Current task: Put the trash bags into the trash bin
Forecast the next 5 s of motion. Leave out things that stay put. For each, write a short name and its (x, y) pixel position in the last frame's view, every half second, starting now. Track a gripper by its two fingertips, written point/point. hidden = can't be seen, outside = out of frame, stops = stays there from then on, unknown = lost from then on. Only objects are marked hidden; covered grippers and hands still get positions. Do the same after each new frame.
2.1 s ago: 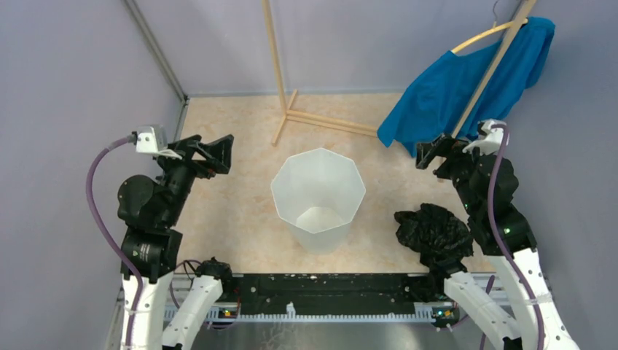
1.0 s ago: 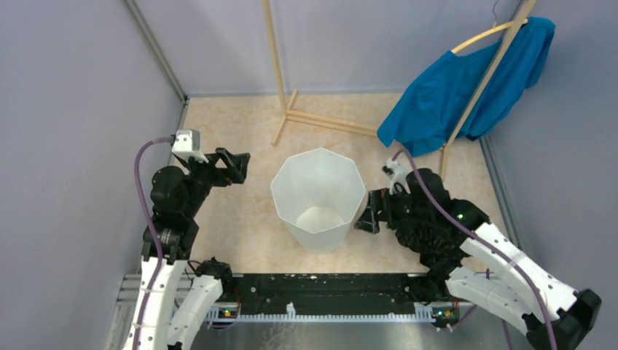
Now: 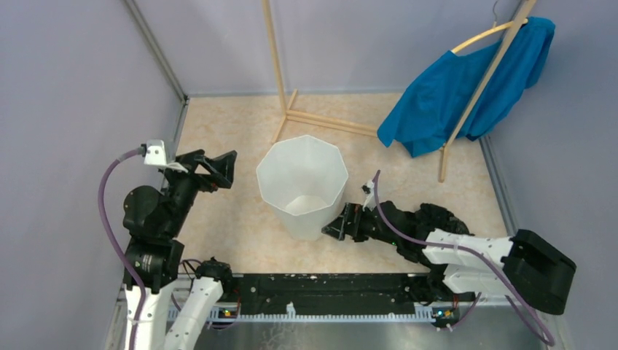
white octagonal trash bin: (303, 185) (290, 171) (276, 157) (263, 142) stops
black plastic trash bag: (435, 233) (435, 233) (435, 233) (435, 233) (435, 233) (413, 232) (371, 225) (338, 209) (341, 206) (342, 216) (340, 216)
robot's left gripper: (204, 148)/(235, 149) (205, 149)/(235, 152) (203, 154)/(233, 157) (214, 149)/(243, 152) (219, 148)/(246, 153) (225, 149)/(251, 156) (257, 155)/(273, 164) (300, 178)/(313, 190) (307, 193)/(325, 204) (309, 210)/(324, 227) (313, 229)/(313, 229)
robot's right gripper: (323, 229)/(340, 229) (284, 200)/(302, 199) (284, 191)/(304, 188) (344, 204)/(369, 199) (401, 203)/(430, 218) (395, 220)/(424, 232) (354, 217)/(355, 217) (331, 196)/(331, 196) (343, 200)/(343, 200) (341, 205)/(341, 205) (344, 196)/(344, 196)

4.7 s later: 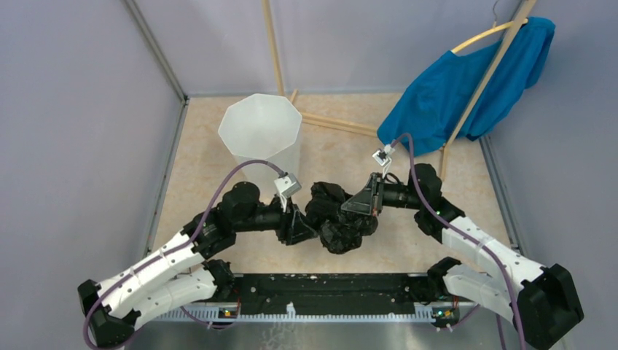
black plastic trash bag: (339, 218) (340, 216) (316, 221) (299, 224) (295, 222) (306, 212) (322, 209) (324, 211) (317, 214) (314, 221) (315, 225)
robot's left gripper: (313, 224)/(318, 234) (309, 223)/(309, 223) (295, 191)/(295, 191) (285, 183)/(285, 183) (286, 184)/(286, 184) (288, 184)/(288, 184) (306, 200)/(306, 200) (281, 207)/(281, 207) (271, 215)/(271, 215) (271, 220)/(271, 220) (273, 220)/(273, 220)
robot's right gripper: (342, 206)/(342, 206) (349, 195)/(349, 195) (361, 195)/(376, 195) (340, 222)/(357, 213) (325, 231)/(338, 223) (326, 213)/(327, 213) (346, 193)/(346, 193) (324, 211)/(337, 211) (353, 188)/(374, 184) (319, 224)/(322, 222) (314, 228)/(330, 220)

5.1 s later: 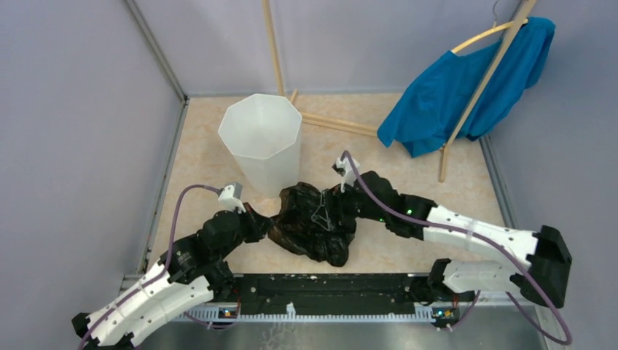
black plastic trash bag: (315, 223) (315, 223) (315, 223) (315, 223) (315, 223) (319, 223) (345, 201) (395, 107) (351, 166) (342, 195) (335, 200)
robot's left gripper: (273, 220)/(273, 220) (271, 220)/(271, 220) (272, 220)/(272, 220) (273, 220)/(273, 220) (274, 220)/(274, 220) (279, 217)/(279, 217) (336, 185)/(336, 185) (320, 149)/(320, 149) (320, 153)/(320, 153) (314, 176)/(314, 176) (270, 138)/(270, 138)
robot's right gripper: (314, 214)/(331, 204) (320, 198)/(330, 193) (314, 202)/(319, 198) (315, 202)/(323, 197) (314, 200)/(317, 198) (325, 199)/(325, 199) (372, 170)/(372, 170) (436, 158)/(436, 158) (412, 143)/(412, 143) (413, 166)/(413, 166) (416, 133)/(416, 133)

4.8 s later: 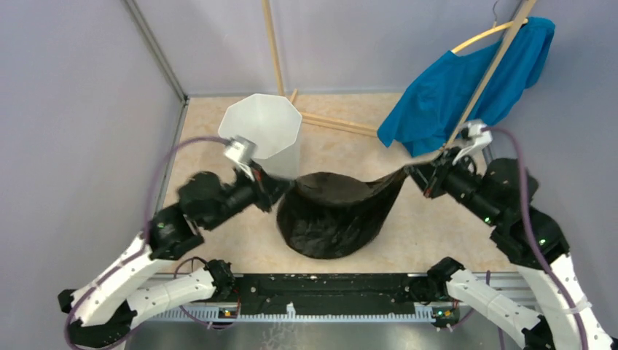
black plastic trash bag: (336, 213) (332, 176) (332, 168) (334, 171) (350, 172) (350, 204) (346, 212) stops
robot's left gripper: (294, 180)/(294, 180) (286, 160)/(286, 160) (271, 171)/(271, 171) (299, 157)/(299, 157) (315, 161)/(315, 161) (295, 192)/(295, 192) (285, 205)/(285, 205) stops
robot's right gripper: (405, 164)/(405, 164) (399, 159)/(399, 159) (416, 139)/(416, 139) (394, 145)/(394, 145) (441, 125)/(441, 125) (378, 142)/(378, 142) (355, 162)/(379, 154) (327, 209)/(344, 203) (340, 201)/(357, 199) (336, 192)/(346, 191) (340, 193)/(340, 193)

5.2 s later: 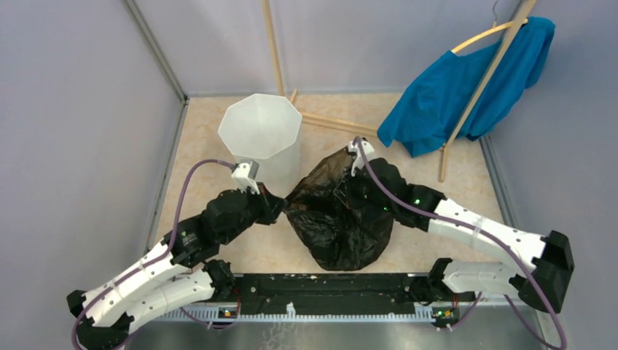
white octagonal trash bin: (263, 142) (263, 142) (263, 142) (263, 142) (263, 142) (263, 142) (263, 142) (265, 143) (283, 149) (316, 163) (318, 166)
black plastic trash bag: (343, 211) (333, 210) (323, 216) (323, 217) (324, 215) (326, 204) (361, 192) (404, 191) (427, 192) (433, 180) (414, 137)
robot's left gripper: (287, 200)/(287, 200) (293, 192)/(293, 192) (304, 190)/(304, 190) (307, 189)/(307, 189) (310, 187)/(310, 187) (278, 166)/(302, 169) (269, 131)/(300, 136) (296, 137)/(301, 138) (318, 147)/(319, 148) (346, 176)/(347, 177) (319, 178)/(336, 193)
robot's right gripper: (334, 191)/(334, 191) (316, 195)/(316, 195) (299, 200)/(303, 195) (300, 204)/(305, 197) (302, 197)/(304, 195) (333, 178)/(333, 178) (386, 161)/(386, 161) (414, 161)/(414, 161) (440, 148)/(440, 148) (462, 114)/(462, 114) (399, 65)/(399, 65)

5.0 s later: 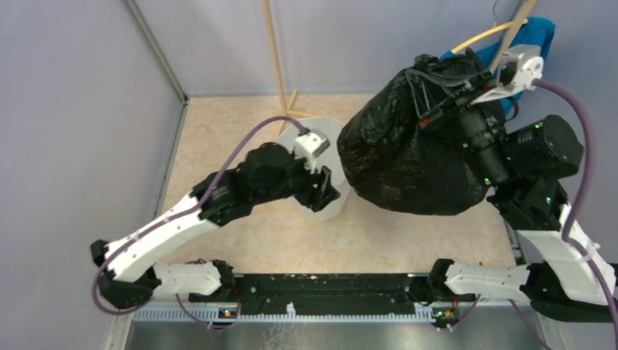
black plastic trash bag: (420, 140) (343, 92) (335, 109) (332, 130) (341, 130) (341, 133) (332, 134) (328, 137) (326, 142) (324, 146) (323, 146)
robot's left gripper: (324, 179)/(340, 193) (260, 178)/(281, 197) (248, 184)/(271, 196) (273, 170)/(295, 189) (308, 134)/(334, 143) (306, 148)/(330, 160) (278, 129)/(306, 146) (299, 72)/(329, 81) (314, 133)/(328, 138) (308, 131)/(328, 137) (268, 120)/(296, 130)
robot's right gripper: (405, 68)/(405, 68) (312, 30)/(312, 30) (380, 58)/(380, 58) (395, 110)/(395, 110) (391, 118)/(391, 118) (374, 127)/(374, 127) (371, 132)/(371, 132) (361, 142)/(361, 142) (356, 143)/(356, 143) (336, 128)/(336, 128) (347, 124)/(347, 124)

